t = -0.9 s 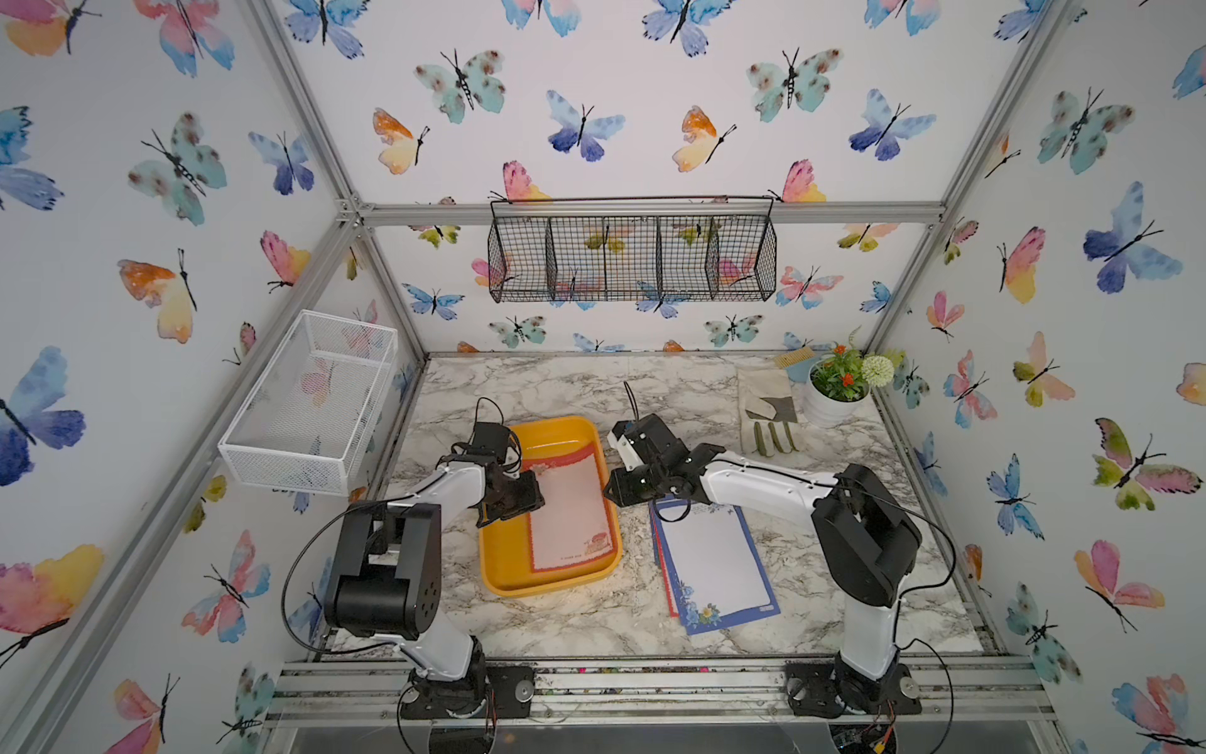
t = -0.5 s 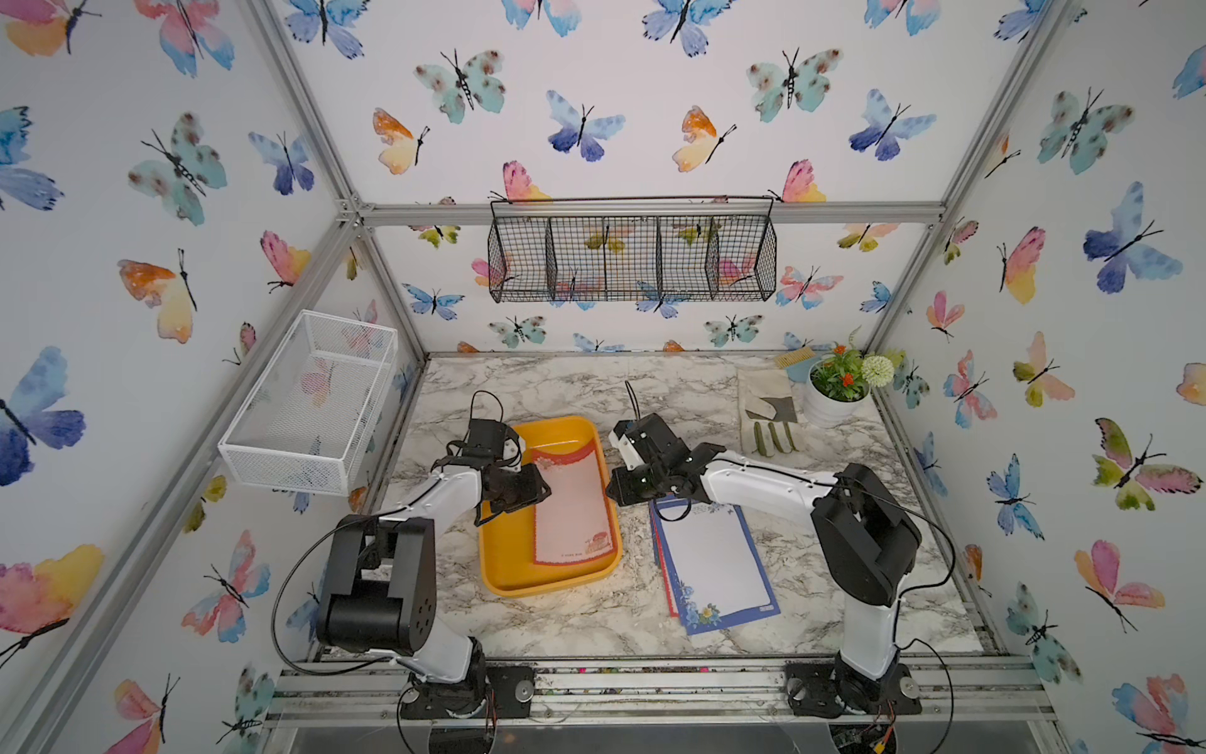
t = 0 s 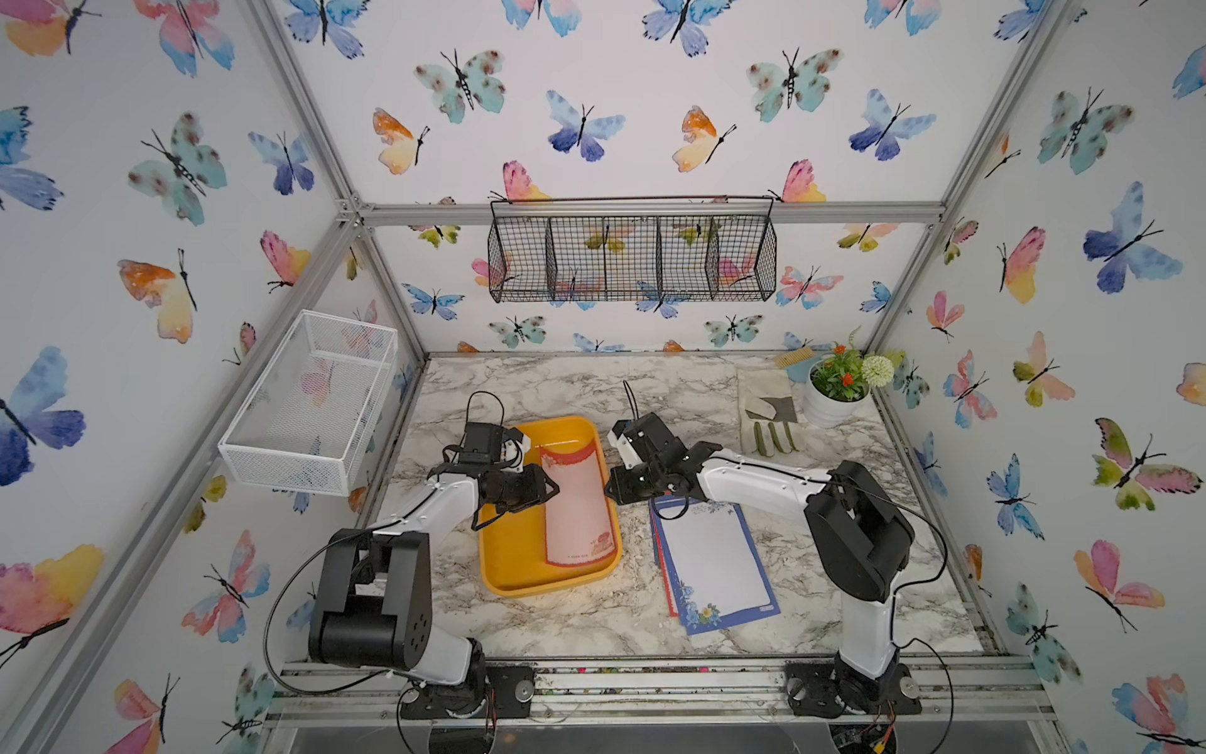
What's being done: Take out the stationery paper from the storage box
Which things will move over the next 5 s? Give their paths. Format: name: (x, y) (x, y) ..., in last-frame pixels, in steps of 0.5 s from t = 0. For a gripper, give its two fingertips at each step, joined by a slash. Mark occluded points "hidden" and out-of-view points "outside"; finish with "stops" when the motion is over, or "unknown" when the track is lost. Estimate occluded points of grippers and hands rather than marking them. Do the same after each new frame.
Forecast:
pink red-bordered stationery paper: (577, 505) (577, 507) (573, 501) (566, 488) (552, 424) (585, 394) (618, 363) (639, 345) (660, 384) (673, 426) (681, 475)
robot's left gripper: (545, 494)/(558, 489) (546, 498)/(556, 493) (549, 500)/(552, 498) (538, 486)/(538, 485) (538, 422)/(538, 422) (532, 369)/(533, 369) (549, 344)/(550, 345) (572, 337)/(573, 337) (574, 342)/(597, 360) (547, 341)/(589, 367) (531, 346)/(577, 366)
robot's right gripper: (601, 488)/(608, 487) (599, 488)/(605, 487) (599, 488)/(605, 487) (600, 479)/(610, 477) (620, 418)/(634, 412) (646, 411)/(679, 374) (661, 379)/(686, 333) (675, 371)/(680, 349) (701, 375)/(701, 375) (696, 419)/(696, 419) (699, 505)/(699, 505)

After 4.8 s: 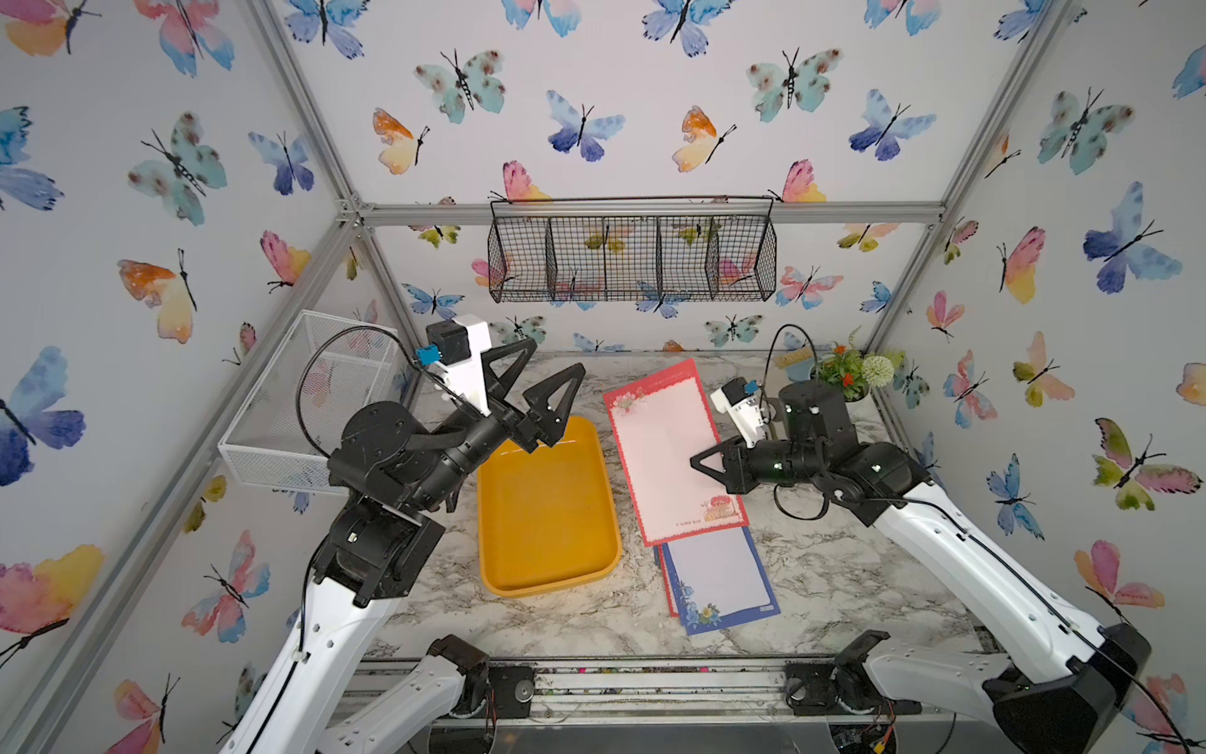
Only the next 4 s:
pink red-bordered stationery paper: (675, 452) (691, 508) (706, 553) (710, 558) (714, 563) stops
robot's left gripper: (534, 341)/(579, 364) (531, 352)/(577, 370) (522, 357)/(571, 370) (515, 359)/(565, 366) (482, 417)/(530, 408) (443, 488)/(488, 474) (470, 474)/(516, 470) (481, 467)/(528, 472) (468, 467)/(515, 466)
robot's right gripper: (695, 463)/(695, 463) (709, 534)/(710, 534) (721, 548)/(722, 548) (723, 552)/(738, 554) (749, 510)/(796, 517) (771, 475)/(820, 474) (766, 459)/(814, 453) (778, 460)/(824, 456) (781, 455)/(826, 453)

